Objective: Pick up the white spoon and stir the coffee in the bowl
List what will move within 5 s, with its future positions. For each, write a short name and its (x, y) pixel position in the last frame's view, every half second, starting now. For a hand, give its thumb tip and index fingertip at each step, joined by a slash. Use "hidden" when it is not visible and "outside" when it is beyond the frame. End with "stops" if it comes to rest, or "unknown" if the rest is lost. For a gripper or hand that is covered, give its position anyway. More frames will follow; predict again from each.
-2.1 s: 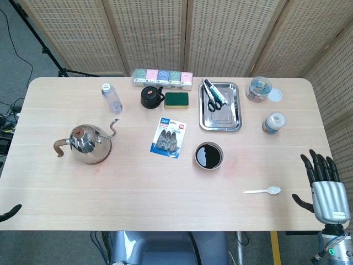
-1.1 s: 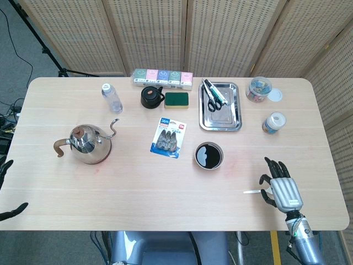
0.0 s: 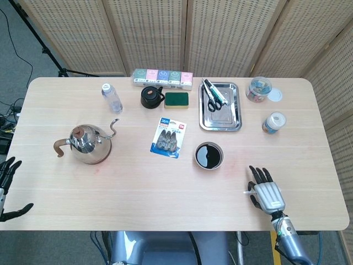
white plastic spoon: (264, 191) (264, 191) (264, 191) (263, 190) (263, 187) (256, 176) (239, 157) (213, 153) (196, 156) (198, 156) (202, 154)
right robot hand: (252, 195)/(249, 190) (250, 194)/(248, 190) (250, 195)/(247, 190) (249, 195)/(247, 191) (249, 192)/(248, 188) (243, 181)/(242, 176) (227, 163)/(226, 158) (203, 156)/(202, 150) (188, 157)/(187, 152) (189, 157)/(189, 152) (195, 155)/(194, 150)

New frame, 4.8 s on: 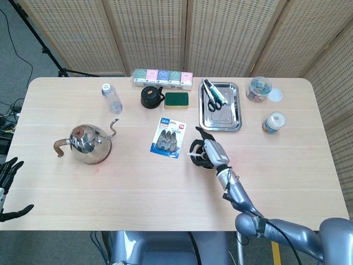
white plastic spoon: (200, 156) (205, 152) (208, 159) (205, 156) (210, 155) (211, 159) (209, 153) (218, 157) (214, 153) (216, 152) (220, 157)
right robot hand: (191, 156)/(191, 152) (199, 152)/(198, 147) (201, 159)/(199, 154) (199, 156)/(198, 151) (209, 153)/(208, 148) (208, 158)/(206, 153) (204, 151)/(204, 146) (218, 157)/(218, 151) (212, 152)/(211, 148) (214, 151)/(214, 146) (220, 157)/(219, 152)

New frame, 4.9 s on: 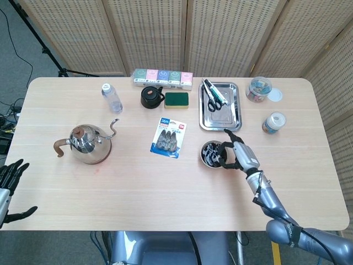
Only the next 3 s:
white plastic spoon: (220, 158) (218, 153) (221, 152) (219, 157) (213, 154) (212, 150) (208, 152)
right robot hand: (220, 159)/(220, 154) (218, 151)/(217, 146) (223, 151)/(222, 147) (220, 157)/(219, 152) (213, 152)/(212, 148) (210, 159)/(212, 136) (225, 164)/(226, 129)

